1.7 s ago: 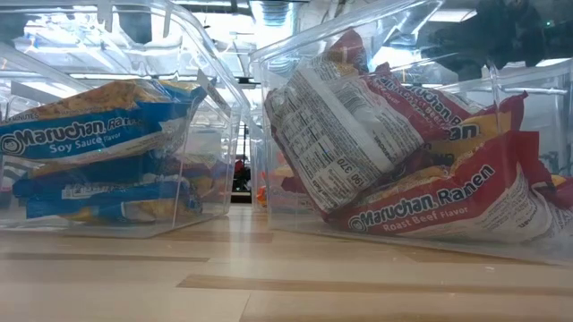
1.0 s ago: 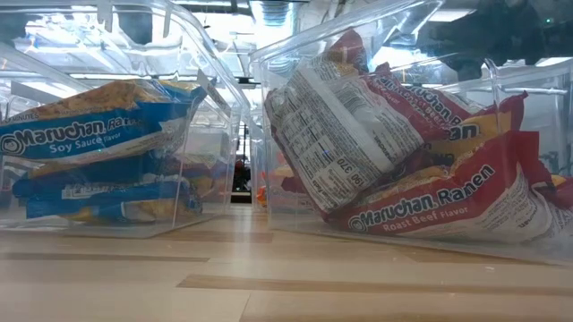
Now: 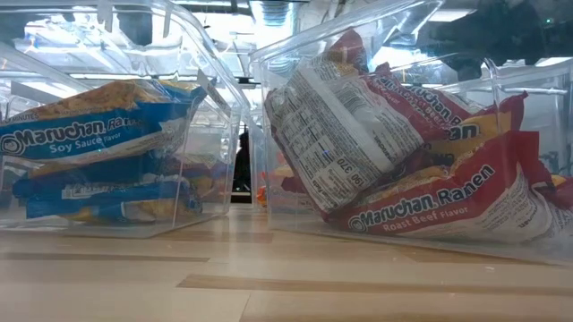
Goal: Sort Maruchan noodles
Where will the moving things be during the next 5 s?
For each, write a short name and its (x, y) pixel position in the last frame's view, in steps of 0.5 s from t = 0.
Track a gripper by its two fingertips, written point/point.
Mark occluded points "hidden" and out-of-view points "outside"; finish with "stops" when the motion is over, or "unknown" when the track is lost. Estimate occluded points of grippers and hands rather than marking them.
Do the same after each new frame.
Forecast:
robot's left gripper: outside outside outside outside outside outside (173, 9)/outside outside outside outside outside

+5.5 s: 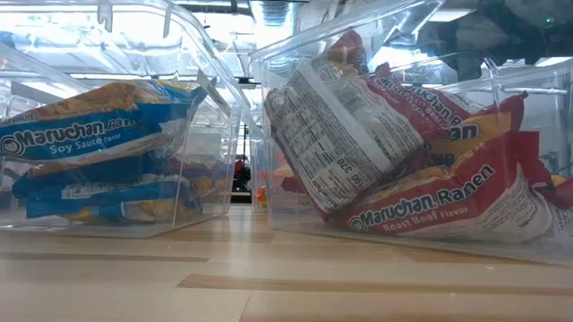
orange ramen packet: hidden hidden hidden hidden (324, 59) (312, 91) (293, 143) (285, 165) stops
robot's left gripper: outside outside outside outside (297, 45)/(297, 45) (314, 64)/(314, 63) (310, 66)/(312, 62) (282, 30)/(283, 20) (207, 12)/(207, 11) (195, 15)/(195, 15) (180, 2)/(180, 2)

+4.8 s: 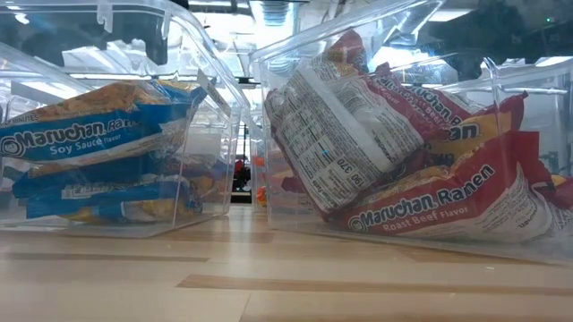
robot's left gripper: (186, 3)/(186, 3) outside outside outside (119, 14)/(119, 14) (114, 53)/(114, 53) (124, 73)/(124, 73) stops
robot's right gripper: (427, 32)/(420, 49) (427, 32)/(420, 49) (427, 32)/(420, 49) (427, 32)/(420, 49) (427, 33)/(420, 50) (427, 34)/(420, 51) (427, 34)/(420, 52) (427, 34)/(420, 52) (436, 13)/(427, 33) (472, 6)/(457, 27) (466, 25)/(462, 29)

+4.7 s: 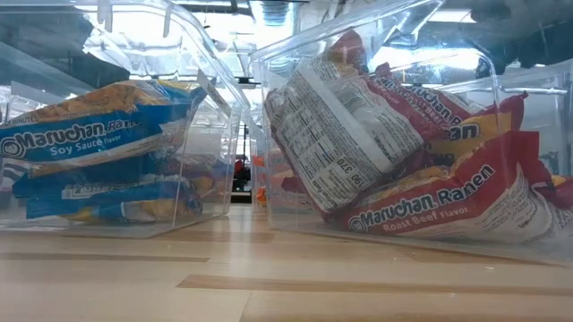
robot's right gripper: (471, 14)/(458, 30) (463, 31)/(462, 31) (447, 66)/(446, 67) (446, 83)/(445, 84) stops

